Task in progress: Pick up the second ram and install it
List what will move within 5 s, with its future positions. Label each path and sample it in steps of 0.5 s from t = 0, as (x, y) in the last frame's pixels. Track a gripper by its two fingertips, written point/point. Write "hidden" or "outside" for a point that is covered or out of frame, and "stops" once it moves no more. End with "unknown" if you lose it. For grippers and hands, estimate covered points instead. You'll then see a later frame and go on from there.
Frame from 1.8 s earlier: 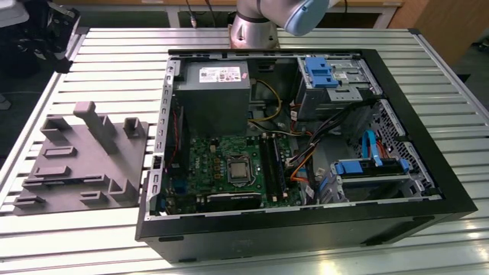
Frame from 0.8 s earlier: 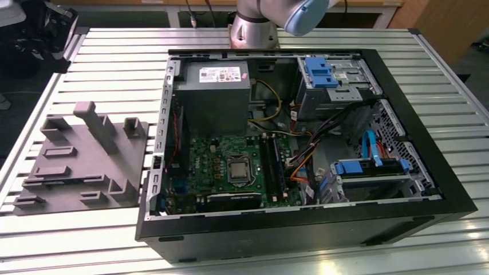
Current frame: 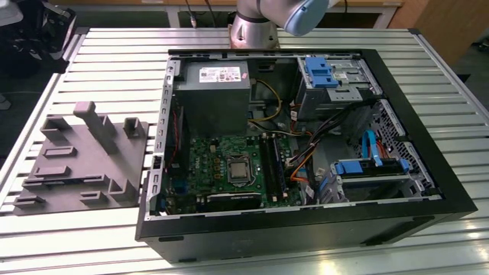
gripper: (60, 68)/(60, 68) (59, 68)/(59, 68) (58, 68)/(58, 68) (57, 68)/(57, 68) (56, 68)/(55, 68) (55, 68)/(54, 68) (54, 68)/(53, 68) stops

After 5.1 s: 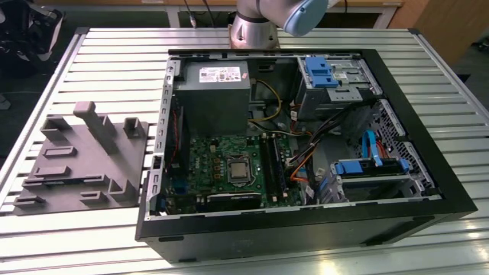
gripper: (50, 69)/(49, 69) (48, 69)/(48, 69) (47, 69)/(47, 69) (46, 70)/(46, 70) (45, 70)/(45, 70) (44, 71)/(44, 71) (43, 71)/(43, 71) (40, 72)/(40, 72) stops

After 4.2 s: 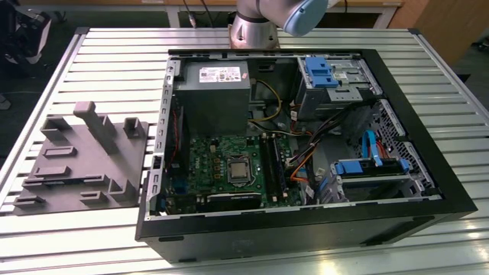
gripper: (39, 72)/(38, 72) (37, 73)/(37, 73) (36, 73)/(36, 73) (35, 74)/(35, 74) (34, 74)/(34, 74) (33, 74)/(33, 74) (32, 74)/(32, 74) (31, 75)/(31, 75) stops

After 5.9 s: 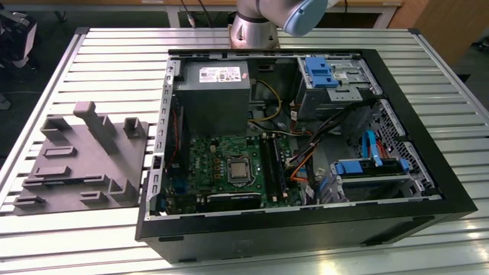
gripper: (26, 76)/(26, 76) (26, 76)/(25, 76) (25, 77)/(25, 77) (25, 78)/(24, 78) (25, 79)/(24, 79) (24, 81)/(24, 81) (24, 82)/(24, 82) stops

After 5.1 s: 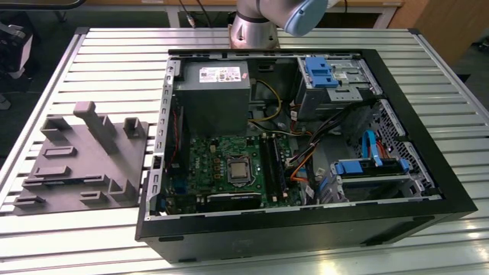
gripper: (23, 85)/(23, 85) (22, 86)/(22, 86) (22, 87)/(22, 87) (21, 87)/(21, 87) (18, 90)/(18, 90) (18, 91)/(18, 91) (18, 94)/(18, 94) (19, 96)/(19, 96) (20, 98)/(20, 98) (21, 101)/(21, 101) (22, 103)/(22, 103)

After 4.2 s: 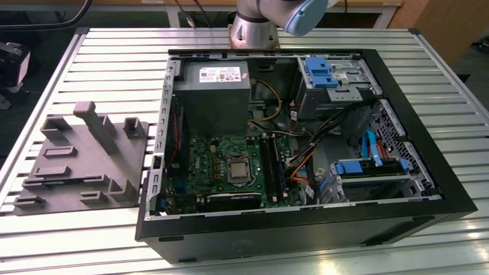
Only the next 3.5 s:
gripper: (21, 99)/(20, 99) (21, 102)/(21, 102) (23, 105)/(22, 105) (24, 108)/(23, 108) (25, 111)/(25, 111) (26, 114)/(26, 114) (27, 116)/(27, 116) (28, 119)/(28, 119)

